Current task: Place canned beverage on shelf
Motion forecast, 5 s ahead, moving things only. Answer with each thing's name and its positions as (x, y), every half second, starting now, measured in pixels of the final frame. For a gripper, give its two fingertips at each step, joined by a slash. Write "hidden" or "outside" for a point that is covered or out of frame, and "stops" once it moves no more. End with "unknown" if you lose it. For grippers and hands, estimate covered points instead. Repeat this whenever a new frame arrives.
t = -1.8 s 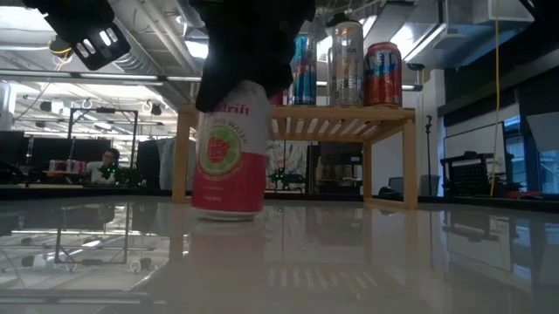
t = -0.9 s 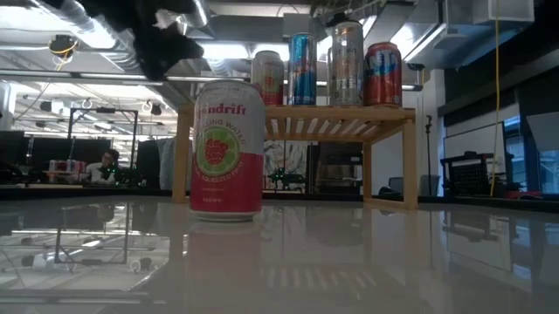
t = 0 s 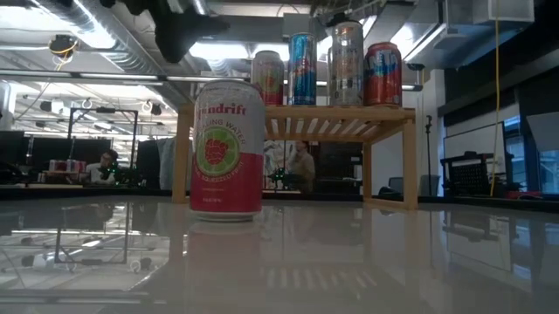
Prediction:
pink and white Spindrift can: (227, 150) (227, 150) (227, 150) (227, 150) (226, 150) (224, 148) (236, 109) (248, 70) (257, 52) (261, 65) (262, 72)
robot's left gripper: (226, 23)/outside outside (245, 27)/outside (242, 90)/(235, 53) (245, 133)/(240, 108) (243, 128)/(246, 107) (266, 10)/outside (257, 15)/outside (258, 47)/(271, 32) (265, 62)/(275, 48) (264, 65)/(274, 52)
robot's right gripper: outside outside outside (501, 25)/(486, 37) (497, 24)/(481, 35) (499, 27)/(480, 34) outside/(471, 6) outside stops

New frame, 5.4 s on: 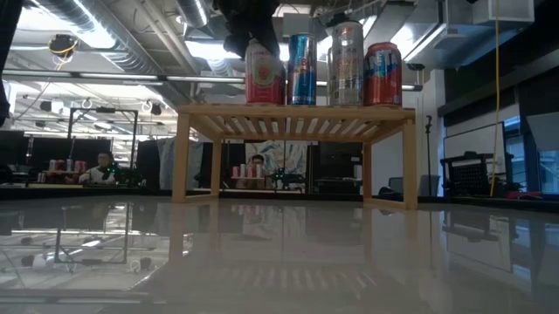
robot's left gripper: (264, 67)/(275, 53) (264, 67)/(277, 51) (268, 45)/(280, 27) outside outside outside (154, 1)/outside (158, 3)/outside (173, 10)/outside (171, 31)/outside (155, 52)/(129, 16)
robot's right gripper: outside/(468, 0) outside/(470, 1) outside/(469, 1) outside/(476, 4) outside outside outside (416, 10)/(416, 11) (453, 22)/(452, 23) (450, 61)/(449, 62) (443, 81)/(442, 82)

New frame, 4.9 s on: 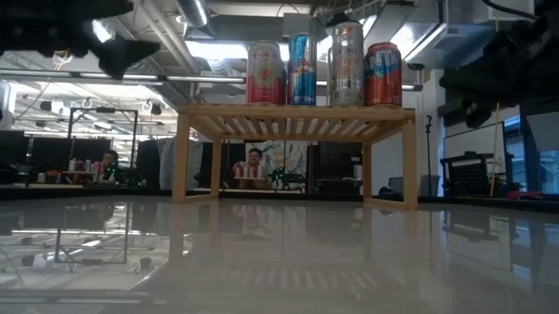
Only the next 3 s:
robot's left gripper: (159, 43)/(134, 6) (144, 73)/(113, 41) (144, 74)/(112, 45) stops
robot's right gripper: (442, 82)/(441, 83) (458, 62)/(457, 63) (449, 62)/(448, 63) (451, 71)/(450, 72) (435, 89)/(435, 90) stops

